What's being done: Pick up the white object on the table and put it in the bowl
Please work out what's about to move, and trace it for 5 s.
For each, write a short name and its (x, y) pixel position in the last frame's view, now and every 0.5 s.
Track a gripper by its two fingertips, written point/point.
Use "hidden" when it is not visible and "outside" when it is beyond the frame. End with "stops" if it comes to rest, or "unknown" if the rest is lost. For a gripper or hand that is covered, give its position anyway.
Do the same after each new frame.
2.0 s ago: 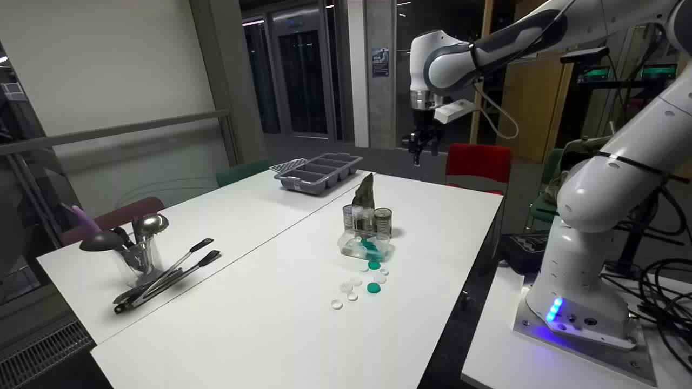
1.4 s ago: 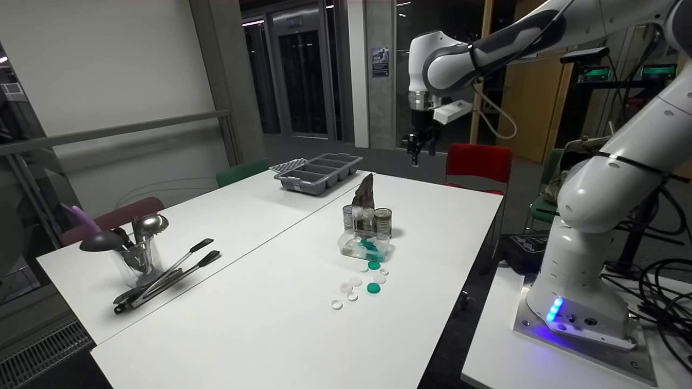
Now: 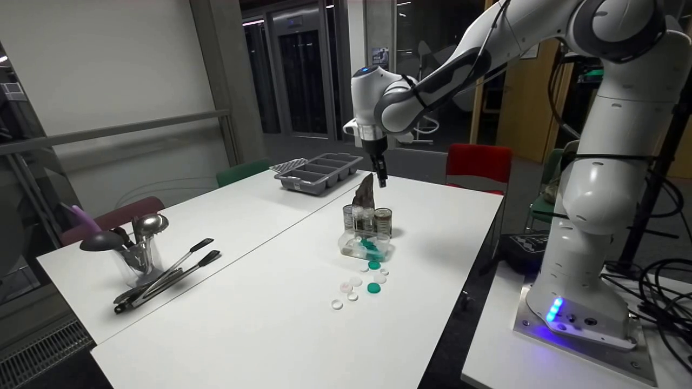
gripper: (376, 171)/(382, 186) (376, 171)/(382, 186) (358, 181)/(371, 196) (330, 200)/(346, 212) (334, 213)/(351, 218) (334, 214)/(351, 219) (337, 230)/(355, 235) (329, 245)/(349, 252) (333, 256)/(352, 264) (338, 262)/(358, 270) (340, 264)/(356, 273)

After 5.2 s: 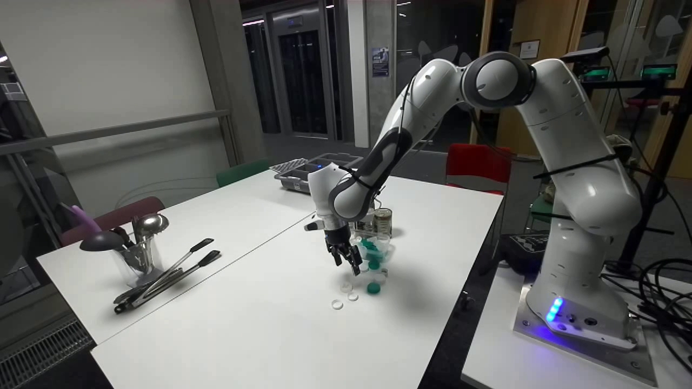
white bottle cap: (356, 281) (356, 281) (356, 281) (356, 281) (355, 281) (355, 281) (359, 280) (364, 265) (363, 243) (366, 233) (367, 228)
gripper: (340, 264)/(356, 274) (342, 268)/(358, 278) (341, 272)/(356, 283) (344, 275)/(359, 287) (349, 278)/(360, 289) (350, 280)/(356, 286) (355, 279)/(360, 285) (364, 265)/(369, 272) (357, 238)/(360, 246) (363, 227)/(365, 234) (366, 220)/(367, 229)

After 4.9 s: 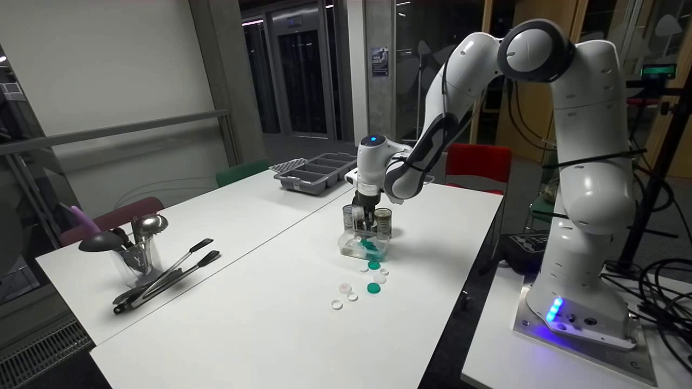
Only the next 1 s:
white bottle cap: (368, 227) (365, 231) (360, 240)
gripper: (366, 221)/(367, 228) (364, 216)/(366, 231) (349, 220)/(356, 239)

